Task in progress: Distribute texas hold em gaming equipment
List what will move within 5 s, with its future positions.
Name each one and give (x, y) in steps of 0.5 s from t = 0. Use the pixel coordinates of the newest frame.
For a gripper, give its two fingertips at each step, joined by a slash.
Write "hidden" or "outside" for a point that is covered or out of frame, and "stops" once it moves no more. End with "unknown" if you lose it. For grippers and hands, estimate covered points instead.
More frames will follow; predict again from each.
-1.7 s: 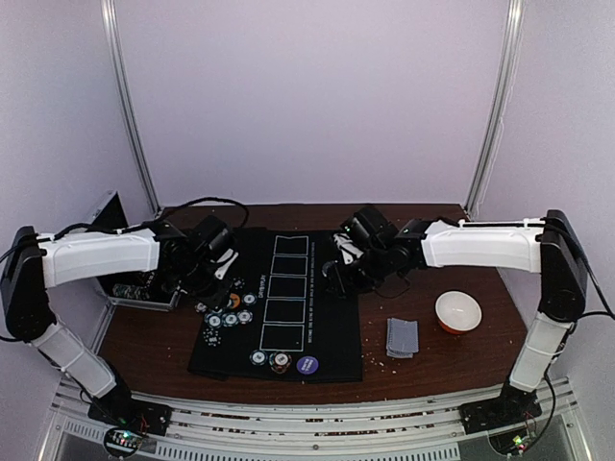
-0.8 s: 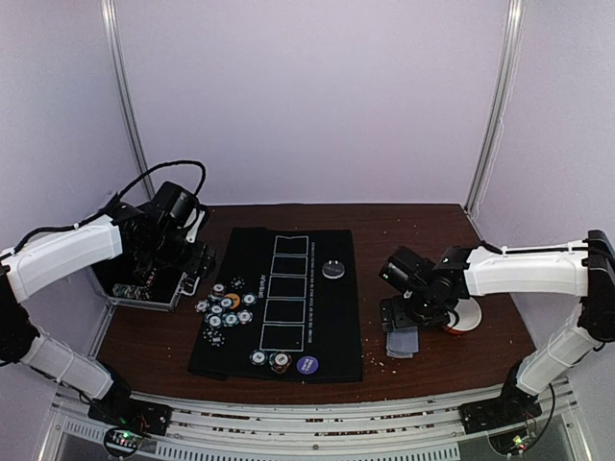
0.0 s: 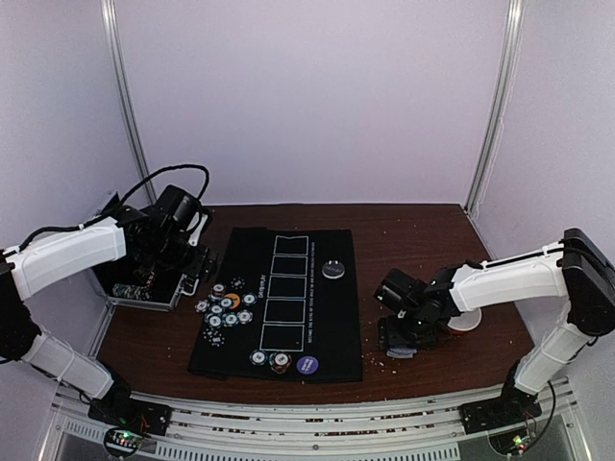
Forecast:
deck of blue-backed cards: (402, 338) (399, 340) (367, 316) (306, 298) (259, 298) stops
left gripper: (204, 279)/(214, 272) (204, 280)/(216, 273) (212, 278)/(222, 270) (231, 274)/(237, 264) (248, 274)/(251, 262) (248, 285)/(252, 273) (249, 296)/(253, 285) (252, 295)/(256, 282) (255, 292)/(259, 279) stops
right gripper: (383, 349)/(419, 345) (386, 349)/(413, 344) (360, 325)/(376, 315) (306, 308)/(312, 294) (262, 307)/(264, 292) stops

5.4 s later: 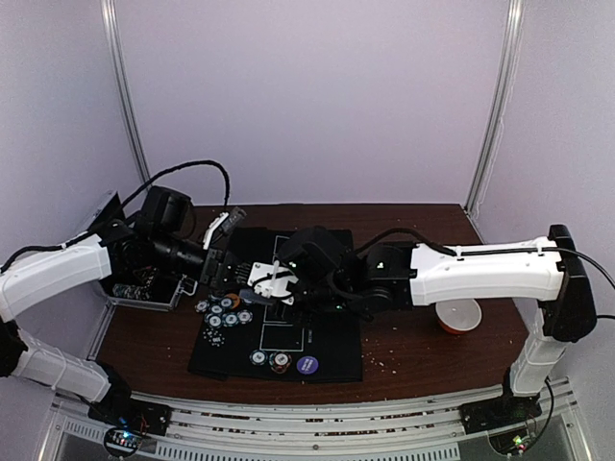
deck of blue-backed cards: (259, 297) (259, 296) (259, 296) (263, 293) (273, 288) (284, 287) (290, 284) (295, 283) (299, 285) stops
blue-backed playing card: hidden (255, 293) (253, 293) (254, 289) (251, 274) (239, 256) (221, 269) (212, 274) (223, 259) (230, 254) (228, 259)
left gripper: (253, 287)/(256, 279) (247, 281)/(248, 277) (245, 282)/(246, 279) (246, 276)/(247, 273) (242, 256)/(243, 253) (228, 240)/(228, 238) (213, 255)/(214, 252) (205, 261)/(207, 259) (215, 248)/(217, 246) (219, 246)/(221, 243) (219, 252)/(225, 243)
right gripper: (264, 306)/(266, 291) (264, 305)/(266, 290) (264, 305)/(266, 290) (267, 303)/(269, 288) (276, 298)/(279, 283) (285, 295)/(290, 281) (291, 293)/(295, 278) (295, 291)/(300, 277) (299, 293)/(303, 279) stops

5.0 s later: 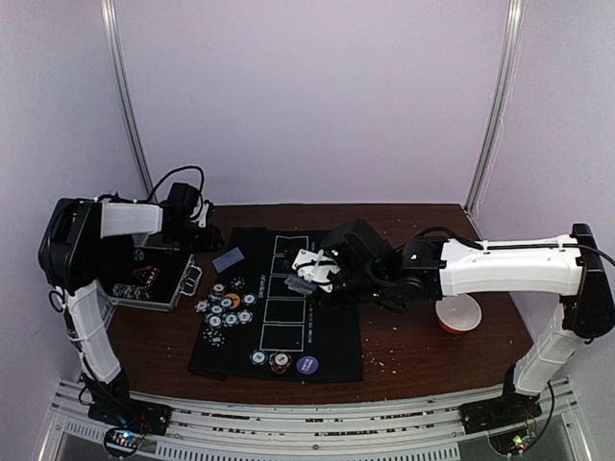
deck of blue-backed cards: (301, 285) (293, 284) (285, 282) (281, 285) (278, 287) (278, 289) (293, 290) (311, 292) (337, 299) (344, 298) (344, 298)
blue-backed red queen card: hidden hidden hidden hidden hidden (266, 334) (266, 337) (266, 338) (264, 336) (227, 326) (211, 341)
left gripper: (218, 252)/(224, 243) (240, 256)/(244, 247) (262, 260)/(265, 251) (260, 267)/(264, 257) (258, 274)/(262, 264) (256, 286)/(261, 276) (256, 325)/(265, 318) (259, 344)/(273, 337) (262, 342)/(271, 338) (227, 329)/(231, 329) (208, 339)/(211, 342)
right gripper: (301, 293)/(306, 279) (293, 292)/(297, 278) (285, 291)/(289, 277) (282, 293)/(287, 279) (279, 296)/(284, 281) (279, 298)/(284, 284) (293, 298)/(298, 285) (310, 300)/(316, 286) (336, 306)/(342, 293) (343, 306)/(349, 293) (343, 305)/(349, 292)

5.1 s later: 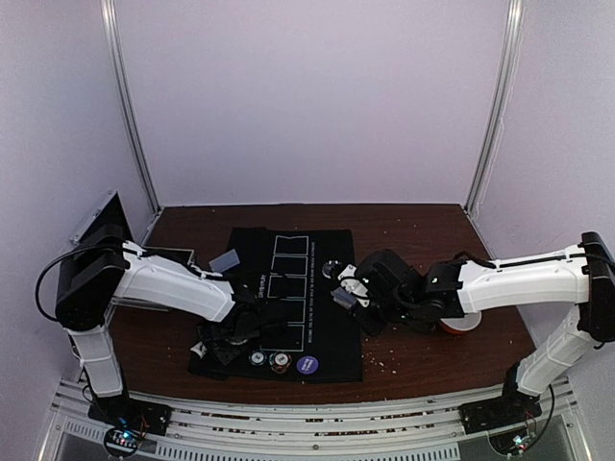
deck of blue-backed cards: (344, 298) (344, 296) (344, 295) (343, 296) (343, 296) (342, 295) (340, 295) (339, 294) (350, 277) (364, 262) (379, 250)
blue-backed red queen card: (209, 347) (214, 350) (218, 352) (218, 352) (219, 352) (220, 352) (223, 351) (225, 347) (250, 292) hidden hidden
left gripper: (205, 343)/(209, 347) (210, 345)/(224, 358) (212, 340)/(231, 353) (202, 337)/(211, 328) (203, 356)/(209, 341) (206, 366)/(214, 349) (208, 361)/(215, 349) (211, 351)/(213, 348) (240, 297)/(241, 294) (287, 313)/(288, 309) (336, 362)/(337, 358)
right gripper: (343, 305)/(349, 292) (343, 304)/(349, 290) (343, 303)/(349, 289) (343, 304)/(348, 291) (342, 304)/(347, 291) (341, 303)/(347, 290) (340, 302)/(345, 289) (338, 302)/(344, 288) (349, 286)/(354, 271) (364, 271)/(368, 256) (379, 258)/(382, 243)

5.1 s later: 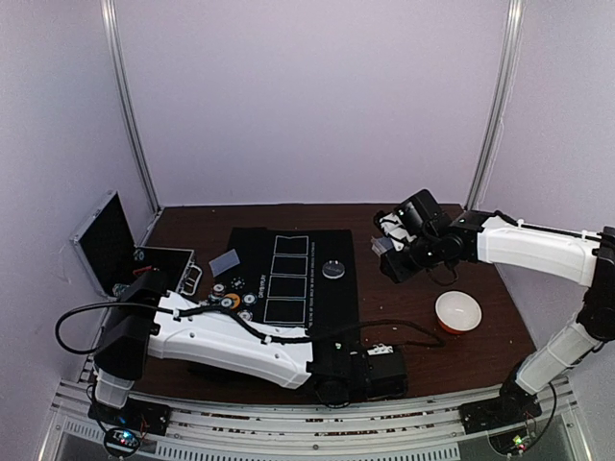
deck of blue-backed cards: (383, 246) (386, 244) (387, 243) (376, 238) (329, 268) (292, 285) (272, 289) (272, 289) (272, 289) (274, 289) (279, 288)
blue-backed playing card: hidden hidden hidden hidden hidden hidden hidden hidden hidden (256, 267) (234, 237)
left gripper: (351, 376)/(352, 373) (338, 384)/(341, 380) (328, 393)/(351, 390) (284, 276)/(296, 268) (269, 244)/(272, 235) (269, 265)/(272, 256) (267, 277)/(269, 267) (261, 273)/(263, 265) (256, 268)/(257, 263) (245, 255)/(246, 251) (218, 228)/(219, 225)
right gripper: (383, 255)/(386, 239) (386, 253)/(389, 237) (387, 251)/(390, 236) (376, 247)/(380, 232) (329, 276)/(334, 262) (293, 293)/(297, 279) (274, 298)/(278, 283) (274, 298)/(278, 283) (274, 298)/(278, 283) (276, 298)/(280, 283) (280, 296)/(285, 282)

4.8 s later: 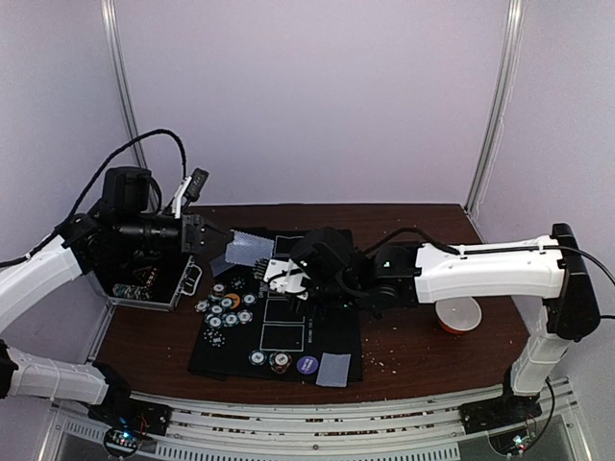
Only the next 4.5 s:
deck of blue-backed cards: (277, 289) (283, 285) (288, 285) (289, 286) (290, 287) (291, 288) (291, 288) (281, 287) (274, 289) (272, 289)
blue-backed playing card: (249, 249) (209, 220) (220, 255) (221, 251) (221, 255) (221, 258) (221, 261) (221, 261) (221, 261) hidden
left gripper: (233, 238)/(234, 234) (193, 215)/(194, 212) (207, 251)/(208, 248) (209, 259)/(209, 244) (217, 250)/(218, 238) (225, 240)/(227, 232) (234, 236)/(238, 230) (259, 274)/(261, 266) (266, 285)/(269, 274) (265, 285)/(267, 279)
right gripper: (279, 298)/(283, 283) (284, 294)/(289, 279) (289, 293)/(293, 279) (290, 295)/(295, 281) (291, 296)/(296, 281) (292, 297)/(296, 282) (292, 297)/(296, 283) (282, 295)/(287, 281) (275, 298)/(279, 283) (274, 298)/(278, 283)

